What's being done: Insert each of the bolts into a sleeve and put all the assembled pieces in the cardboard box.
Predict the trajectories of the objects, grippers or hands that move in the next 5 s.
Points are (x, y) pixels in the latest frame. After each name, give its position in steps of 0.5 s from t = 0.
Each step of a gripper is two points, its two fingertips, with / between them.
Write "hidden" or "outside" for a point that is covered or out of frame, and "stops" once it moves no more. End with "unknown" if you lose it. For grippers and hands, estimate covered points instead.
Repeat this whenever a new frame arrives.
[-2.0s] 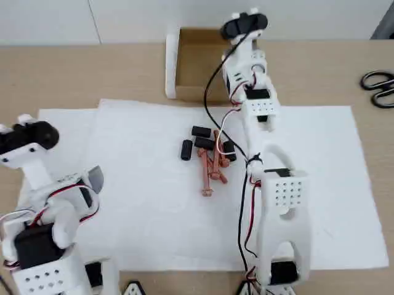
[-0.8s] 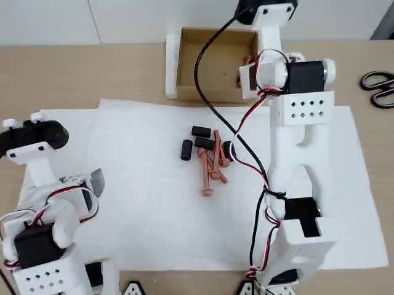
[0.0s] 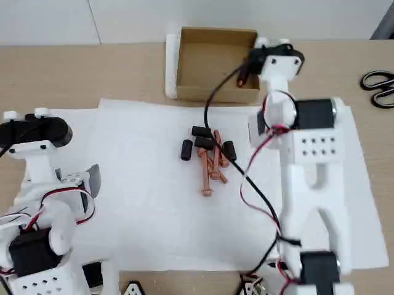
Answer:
black sleeve: (230, 151) (230, 151) (230, 151) (230, 151) (230, 151) (230, 151) (235, 151) (236, 151) (236, 151) (237, 146) (243, 146)
right gripper: (256, 131)/(272, 130) (257, 149)/(274, 147) (250, 145)/(266, 143) (226, 141)/(241, 139) (219, 146)/(235, 144) (220, 148)/(236, 146) (225, 150)/(241, 148) (228, 150)/(242, 148) (230, 150)/(242, 148) (230, 146)/(243, 144) (235, 148)/(248, 144)

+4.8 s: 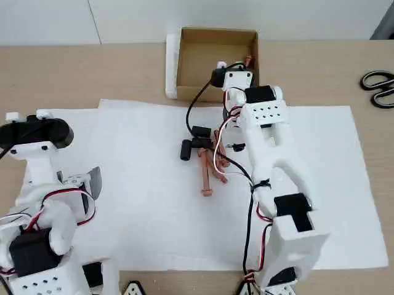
black sleeve: (238, 143) (250, 151) (249, 162) (245, 163) (243, 164) (243, 164) (244, 164) (251, 158) (272, 141) (277, 142) (282, 142)
left gripper: (98, 167)/(60, 171) (98, 167)/(60, 171) (98, 167)/(60, 171) (98, 167)/(60, 171) (98, 167)/(60, 171) (98, 167)/(60, 171) (98, 167)/(60, 171) (99, 167)/(62, 171) (113, 163)/(78, 164) (158, 148)/(126, 146) (180, 152)/(154, 150)
right gripper: (231, 144)/(244, 141) (242, 153)/(255, 148) (240, 163)/(255, 160) (236, 164)/(252, 162) (234, 164)/(250, 162) (235, 164)/(250, 162) (236, 164)/(250, 162) (244, 157)/(257, 156) (265, 139)/(279, 140) (270, 140)/(284, 142) (275, 139)/(289, 141)

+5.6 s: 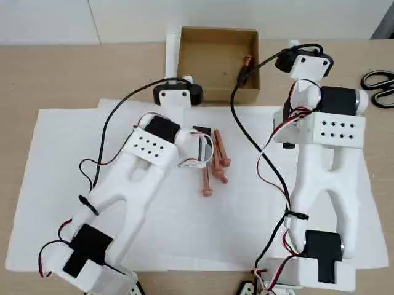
black sleeve: (289, 141) (288, 143) stops
copper bolt: (206, 174) (206, 174) (206, 174) (206, 174) (203, 170) (199, 166) (182, 158) (168, 154) (166, 164) (165, 171) (165, 171)
left gripper: (207, 156)/(188, 155) (209, 159)/(192, 158) (210, 163)/(196, 162) (211, 166)/(200, 165) (207, 162)/(198, 161) (204, 158)/(197, 157) (180, 157)/(176, 152) (160, 159)/(160, 151) (156, 166)/(157, 158) (157, 168)/(153, 162) (168, 163)/(151, 164)
right gripper: (282, 138)/(295, 140) (281, 140)/(294, 143) stops

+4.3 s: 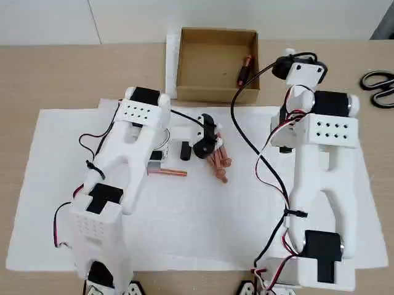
copper bolt: (165, 171) (165, 171) (165, 171) (165, 170) (166, 169) (166, 171) (163, 175) (153, 180) (148, 178) (145, 176) (145, 175)
left gripper: (153, 170)/(154, 162) (164, 165)/(152, 163) (174, 160)/(149, 164) (175, 163)/(149, 171) (172, 167)/(150, 179) (168, 169)/(149, 178) (162, 170)/(149, 176) (155, 172)/(148, 173) (153, 172)/(145, 170) (152, 171)/(144, 167) (152, 170)/(144, 166)

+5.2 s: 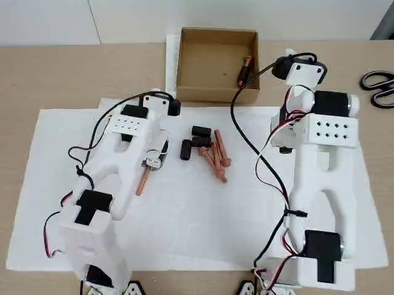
black sleeve: (286, 146) (286, 146) (286, 146) (288, 142) (311, 116) (310, 141) (301, 162) (274, 174) (259, 159) (245, 150) (240, 146)
copper bolt: (145, 175) (146, 176) (146, 176) (144, 168) (143, 148) (125, 135) (117, 140) (117, 126) (130, 106) (171, 93) (198, 90)
left gripper: (152, 170)/(144, 166) (153, 170)/(144, 167) (153, 170)/(144, 167) (151, 161)/(142, 157) (150, 140)/(141, 136) (130, 123)/(122, 122) (123, 124)/(113, 123) (122, 108)/(112, 107) (137, 91)/(125, 90) (178, 81)/(165, 79) (209, 78)/(193, 74)
right gripper: (279, 143)/(292, 145) (279, 143)/(292, 145) (279, 143)/(292, 145) (281, 139)/(294, 141) (300, 119)/(320, 120) (300, 143)/(318, 143) (291, 161)/(310, 162) (265, 174)/(282, 171) (250, 159)/(268, 155) (237, 150)/(254, 146) (231, 146)/(249, 142)

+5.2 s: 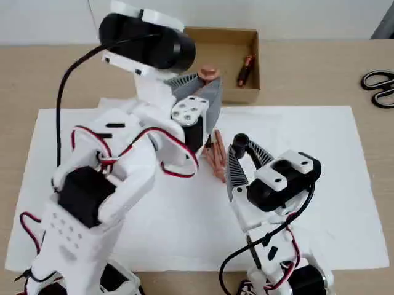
black sleeve: (240, 146) (240, 147) (240, 147) (239, 148) (239, 148) (239, 149) (236, 151) stops
copper bolt: (206, 91) (215, 96) (225, 102) (234, 108) (234, 108) (235, 110) (234, 116) (234, 122) (234, 131) (234, 140) (234, 147)
left gripper: (219, 79)/(201, 74) (228, 85)/(210, 81) (237, 92)/(220, 87) (247, 99)/(230, 94) (247, 99)/(230, 94) (248, 101)/(231, 96) (246, 107)/(229, 102) (247, 114)/(229, 107) (253, 128)/(229, 116) (260, 143)/(228, 126) (265, 155)/(228, 133)
right gripper: (231, 146)/(249, 142) (231, 147)/(248, 142) (231, 148)/(248, 142) (231, 149)/(247, 142) (231, 149)/(247, 142) (230, 150)/(247, 142) (227, 153)/(243, 144) stops

